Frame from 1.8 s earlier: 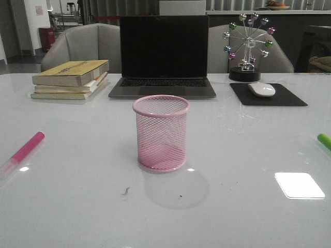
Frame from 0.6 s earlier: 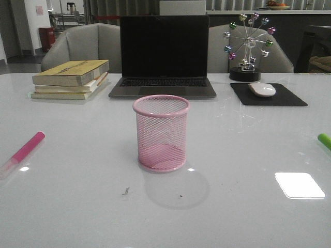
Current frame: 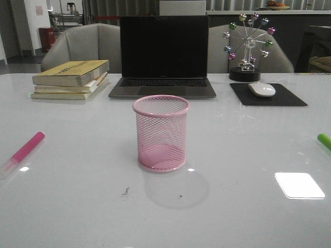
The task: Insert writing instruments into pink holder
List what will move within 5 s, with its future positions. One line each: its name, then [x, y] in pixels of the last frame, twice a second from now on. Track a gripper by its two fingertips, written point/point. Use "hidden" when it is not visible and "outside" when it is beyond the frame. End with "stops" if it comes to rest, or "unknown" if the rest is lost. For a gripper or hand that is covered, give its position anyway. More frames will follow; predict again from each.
green highlighter pen: [326, 142] [326, 142] [326, 142] [326, 142] [326, 142] [326, 142] [326, 142] [328, 144] [315, 109] [277, 79] [194, 58]
robot's right gripper: outside outside outside outside outside [327, 147]/outside [320, 151]/outside [320, 151]/outside [319, 130]/outside [259, 27]/[276, 27] outside

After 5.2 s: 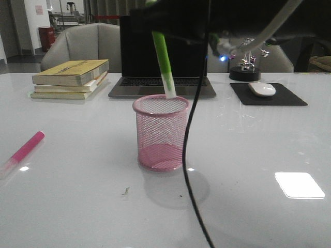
green highlighter pen: [161, 50] [157, 120] stops
pink highlighter pen: [21, 154] [21, 154] [21, 154] [21, 154] [21, 154] [21, 154] [21, 154] [21, 154] [24, 143] [31, 112] [37, 81]
robot's left gripper: outside outside outside outside outside outside/[13, 108] [18, 135]/[47, 136] [27, 142]/[55, 143] [35, 142]/[47, 142] [36, 142]/[46, 142] [48, 76]/[58, 76]
robot's right gripper: [148, 17]/[164, 16] [145, 82]/[168, 76] [198, 25]/[225, 21] outside outside stops

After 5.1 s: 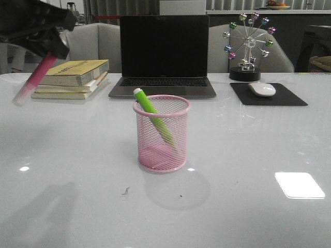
pink highlighter pen: [39, 74] [119, 46] [165, 77] [171, 107] [171, 121] stops
robot's left gripper: [55, 56]/[65, 56] outside [176, 50]/[187, 51] [171, 78]/[183, 80] [167, 66]/[195, 69] [156, 45]/[186, 48] outside outside outside outside outside

